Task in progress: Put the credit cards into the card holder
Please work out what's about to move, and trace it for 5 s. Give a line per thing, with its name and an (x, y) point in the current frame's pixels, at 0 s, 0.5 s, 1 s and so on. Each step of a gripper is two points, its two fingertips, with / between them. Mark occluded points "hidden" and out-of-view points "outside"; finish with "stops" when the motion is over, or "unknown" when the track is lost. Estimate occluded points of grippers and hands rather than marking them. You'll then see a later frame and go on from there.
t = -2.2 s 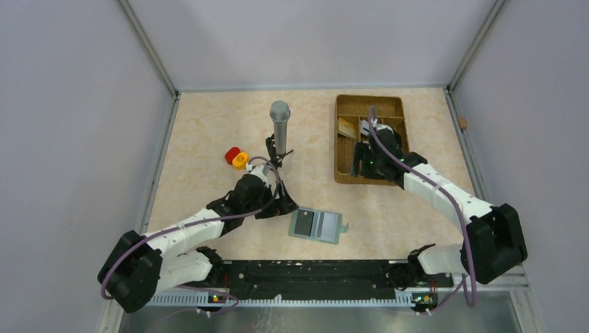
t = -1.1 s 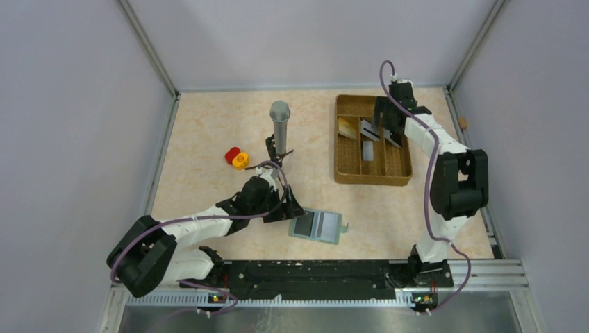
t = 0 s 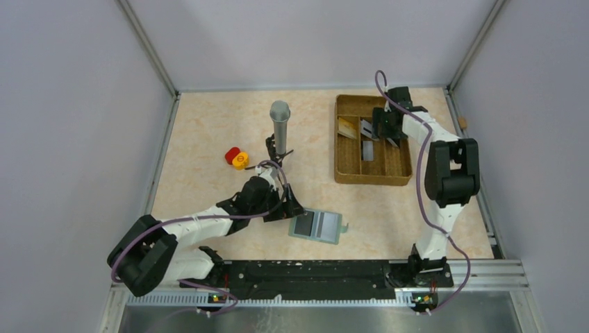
black credit card: (393, 140) (393, 140) (392, 140) (390, 139) (388, 137) (390, 120) (340, 185) (319, 214) (313, 223) (309, 226) (307, 226)
robot's left gripper: (286, 214)/(304, 211) (287, 213)/(305, 209) (290, 212)/(307, 208) (290, 212)/(308, 208) (290, 212)/(307, 208) (277, 211)/(297, 209) (288, 206)/(302, 215) (301, 219)/(307, 225) (306, 222)/(307, 224) (302, 222)/(302, 222) (302, 228)/(302, 228)
robot's right gripper: (374, 137)/(392, 137) (378, 135)/(389, 135) (377, 133)/(387, 133) (382, 133)/(385, 132) (388, 128)/(388, 128) (393, 114)/(394, 114) (342, 174)/(342, 174) (317, 208)/(317, 208) (317, 212)/(317, 212) (324, 208)/(337, 206) (341, 222)/(354, 222)

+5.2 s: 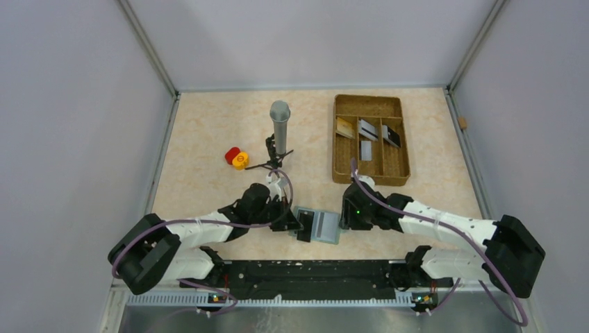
robot's left gripper: (303, 227)/(303, 227) (307, 228)/(307, 228) (309, 228)/(309, 228) (310, 227)/(310, 227) (311, 226)/(311, 226) (313, 226)/(313, 226) stops
robot's right gripper: (340, 225)/(350, 225) (349, 222)/(349, 222) (353, 222)/(353, 222) stops

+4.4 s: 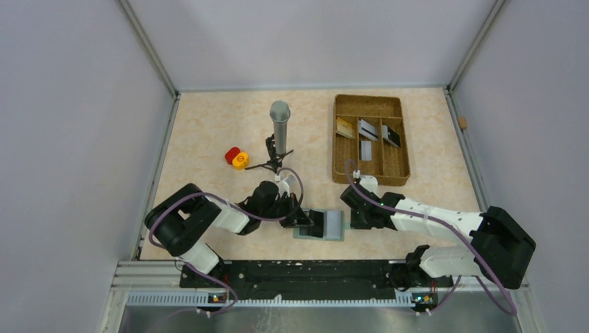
robot's left gripper: (313, 223)/(313, 223) (315, 223)/(315, 223) (313, 225)/(313, 225) (315, 225)/(315, 225) (317, 225)/(317, 225) (318, 224)/(318, 224) (317, 221)/(317, 221) (319, 220)/(319, 220) (322, 221)/(322, 221) (322, 221)/(325, 221) (320, 220)/(327, 219)

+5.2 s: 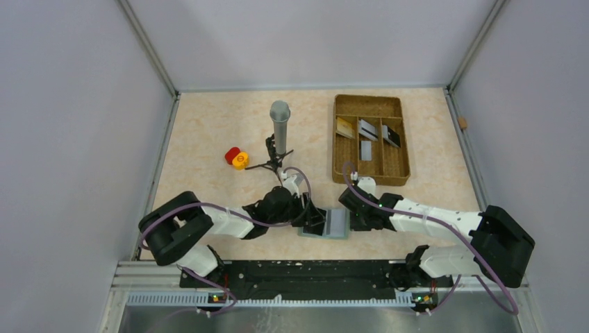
robot's left gripper: (315, 218)/(324, 218) (311, 219)/(316, 219) (312, 224)/(312, 224) (314, 225)/(314, 225) (315, 225)/(315, 225) (317, 223)/(317, 223) (314, 219)/(314, 219) (315, 220)/(315, 220) (315, 222)/(315, 222) (312, 214)/(312, 214) (318, 209)/(318, 209)
robot's right gripper: (354, 225)/(355, 225) (354, 225)/(354, 225) (354, 225)/(354, 225) (354, 225)/(354, 225) (354, 225)/(354, 225) (354, 226)/(354, 226) (354, 226)/(354, 226) (354, 226)/(354, 226) (355, 226)/(355, 226) (345, 203)/(364, 202) (323, 214)/(331, 211)

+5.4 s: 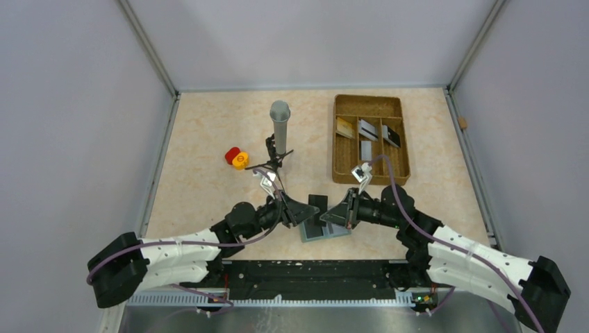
black credit card: (318, 210) (321, 218) (320, 223) (320, 224) (320, 226) (319, 225) (320, 227) stops
robot's left gripper: (317, 208)/(319, 208) (311, 217)/(316, 219) (318, 222)/(318, 223) (317, 226)/(317, 226) stops
robot's right gripper: (320, 215)/(320, 215) (326, 223)/(326, 223) (325, 228)/(325, 228) (345, 209)/(362, 210) (356, 212)/(366, 212) (356, 212)/(359, 212) stops

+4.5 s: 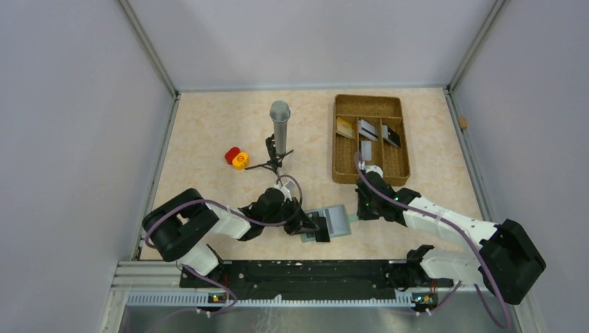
black credit card: (321, 229) (323, 229) (322, 226) (322, 224) (323, 224) (323, 223) (324, 221) (325, 220) (328, 218) (331, 218) (333, 220)
pale green card holder: (325, 224) (325, 224) (326, 223) (326, 223) (327, 223) (328, 223) (329, 222) (329, 221) (331, 219) (335, 219) (338, 221)
robot's left gripper: (319, 228)/(319, 228) (319, 227)/(319, 227) (319, 224)/(319, 224) (318, 222)/(318, 222) (320, 222)/(320, 222) (321, 221)/(321, 221) (322, 219)/(322, 219) (325, 219)/(325, 219) (330, 217)/(330, 217) (334, 217)/(334, 217) (337, 219)/(337, 219)

